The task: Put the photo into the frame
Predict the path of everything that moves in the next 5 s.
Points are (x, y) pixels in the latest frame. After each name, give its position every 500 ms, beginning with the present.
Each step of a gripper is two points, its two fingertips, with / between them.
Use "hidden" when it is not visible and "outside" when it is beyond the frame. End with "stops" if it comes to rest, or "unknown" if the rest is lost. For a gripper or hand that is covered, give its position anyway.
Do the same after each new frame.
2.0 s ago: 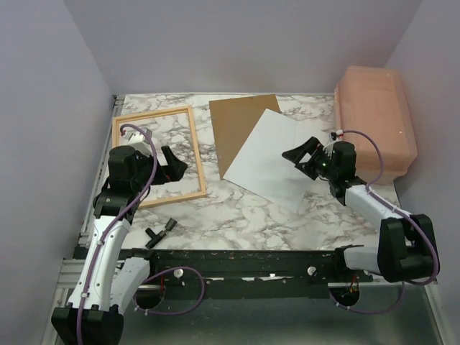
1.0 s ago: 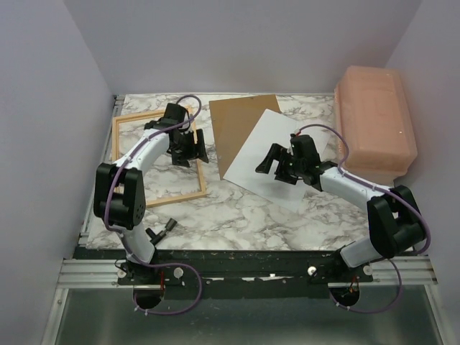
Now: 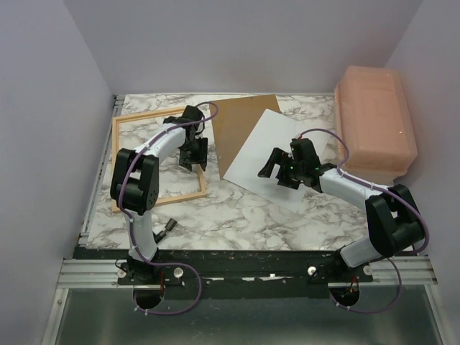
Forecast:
wooden picture frame: (155, 157) (161, 154) (171, 149) (169, 145) (164, 142) (166, 144) (168, 146) (168, 146) (169, 146) (167, 145) (163, 145)
robot's left gripper: (192, 170)/(204, 169) (200, 180)/(212, 181) (206, 183)/(208, 183) (206, 181)/(208, 182) (200, 170)/(202, 170) (201, 173)/(211, 171) (204, 178)/(215, 175) (207, 171)/(218, 169) (209, 159)/(223, 160) (212, 163)/(226, 164) (213, 163)/(226, 163)
robot's right gripper: (259, 174)/(278, 182) (260, 176)/(279, 184) (261, 177)/(280, 185) (262, 178)/(281, 186) (264, 179)/(283, 187) (264, 181)/(284, 188) (269, 178)/(290, 185) (271, 180)/(293, 187) (276, 183)/(297, 192) (274, 177)/(290, 189) (271, 170)/(283, 182)

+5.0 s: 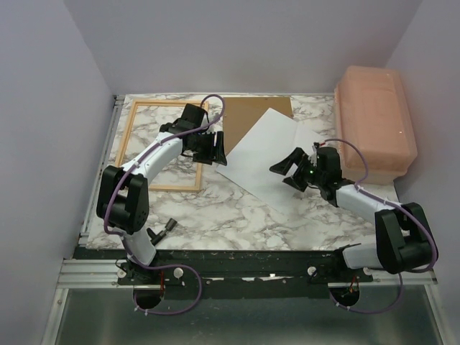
wooden picture frame: (163, 144) (161, 144) (160, 144) (159, 144) (159, 145) (161, 145) (161, 145) (161, 145) (160, 146) (162, 148) (175, 153)
clear plastic pane: (277, 164) (277, 164) (277, 164) (278, 160) (279, 153) (280, 149) (280, 148) stops
robot's left gripper: (213, 163)/(226, 163) (213, 162)/(226, 162) (207, 162)/(221, 162) (188, 163)/(202, 164) (189, 174)/(201, 174) (201, 177)/(209, 177) (213, 179)/(221, 178) (190, 186)/(207, 183) (188, 180)/(203, 178) (195, 189)/(208, 186) (212, 191)/(226, 187)
robot's right gripper: (271, 168)/(283, 180) (268, 168)/(276, 178) (271, 173)/(272, 175) (281, 164)/(281, 164) (294, 147)/(294, 147) (298, 143)/(298, 143) (298, 142)/(298, 142) (295, 143)/(295, 143) stops

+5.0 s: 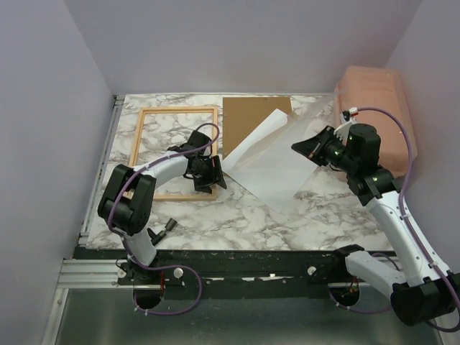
clear plastic pane: (280, 145) (272, 136) (253, 126) (245, 118) (241, 116) (239, 116) (230, 111) (222, 111) (218, 114) (213, 117) (211, 121)
robot's left gripper: (212, 191)/(226, 187) (207, 173)/(223, 168) (198, 164)/(211, 160) (197, 157)/(208, 158) (183, 151)/(195, 148) (190, 142)/(196, 141) (192, 138)/(195, 140) (187, 142)/(192, 145) (184, 149)/(191, 155) (185, 152)/(189, 155) (186, 152)/(186, 152)
robot's right gripper: (294, 146)/(294, 146) (288, 141)/(288, 141) (284, 143)/(284, 143) (287, 152)/(287, 152) (288, 158)/(288, 158) (290, 161)/(290, 161) (288, 165)/(288, 165) (284, 164)/(284, 164) (288, 149)/(289, 149) (288, 148)/(288, 148) (283, 148)/(286, 147)

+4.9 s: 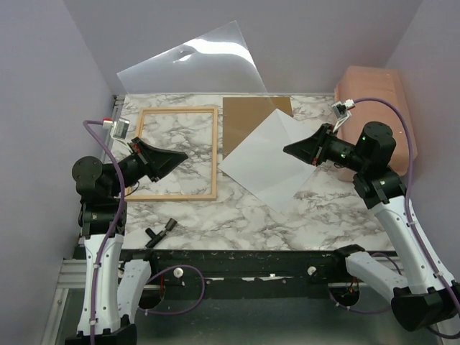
clear plastic pane: (210, 119) (213, 125) (217, 136) (221, 148) (224, 156) (225, 160) (226, 160) (226, 155) (227, 155) (232, 149) (253, 138)
robot's left gripper: (186, 152)/(186, 152) (185, 153)/(185, 153) (188, 163)/(189, 163) (192, 177)/(193, 177) (192, 174)/(192, 174) (190, 168)/(190, 168) (190, 164)/(190, 164) (188, 161)/(188, 162) (188, 161)/(188, 162) (186, 160)/(189, 162) (179, 163)/(192, 158)
robot's right gripper: (284, 148)/(285, 147) (279, 149)/(289, 145) (272, 151)/(282, 149) (273, 154)/(273, 150) (278, 155)/(275, 151) (278, 160)/(274, 156) (276, 169)/(273, 169) (273, 170)/(269, 170) (268, 169)/(266, 169) (267, 162)/(267, 162) (281, 144)/(281, 144)

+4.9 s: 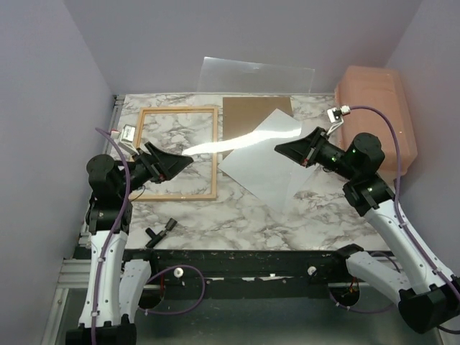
wooden picture frame: (175, 153) (175, 153) (175, 153) (173, 153) (180, 150) (194, 148) (213, 149) (221, 153) (229, 157) stops
clear plastic pane: (246, 137) (284, 142) (298, 146) (301, 146) (306, 143) (313, 138) (328, 137) (325, 139) (322, 142) (316, 142) (315, 142)
robot's left gripper: (180, 160)/(191, 156) (191, 184)/(209, 176) (203, 187)/(223, 186) (206, 190)/(216, 190) (206, 189)/(208, 189) (220, 185)/(222, 185) (246, 191)/(248, 191) (260, 195)/(282, 195) (215, 185)/(233, 178) (168, 187)/(188, 181) (180, 190)/(183, 189)
robot's right gripper: (277, 146)/(277, 146) (291, 151)/(291, 151) (298, 155)/(298, 155) (300, 155)/(300, 155) (300, 152)/(300, 152) (312, 147)/(312, 147) (336, 141)/(336, 141) (336, 145)/(336, 145) (327, 149)/(327, 149) (317, 150)/(317, 150) (317, 149)/(317, 149)

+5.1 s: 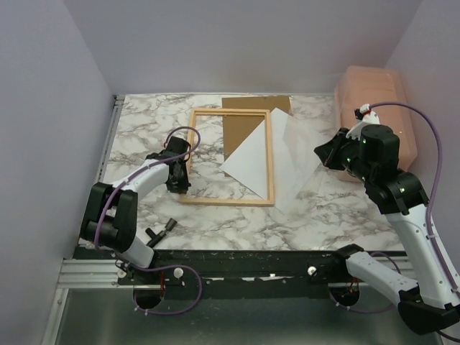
wooden picture frame: (229, 156) (234, 163) (247, 172) (254, 180) (254, 180) (257, 179) stops
clear plastic pane: (315, 142) (310, 139) (307, 129) (304, 132) (298, 137) (293, 141) (288, 142) (269, 144) (263, 146) (262, 147) (258, 145)
robot's left gripper: (181, 191)/(184, 191) (192, 203)/(194, 203) (202, 209)/(205, 209) (200, 214)/(217, 213) (199, 215)/(218, 212) (211, 218)/(227, 214) (207, 211)/(224, 207) (200, 206)/(212, 202) (194, 204)/(203, 203) (202, 208)/(211, 207) (208, 206)/(212, 206)
robot's right gripper: (317, 149)/(317, 149) (312, 145)/(312, 146) (317, 132)/(317, 132) (311, 140)/(311, 140) (306, 143)/(306, 143) (302, 146)/(302, 146) (298, 150)/(299, 150) (283, 147)/(283, 147) (276, 147)/(276, 147) (278, 150)/(278, 150) (273, 151)/(273, 151)

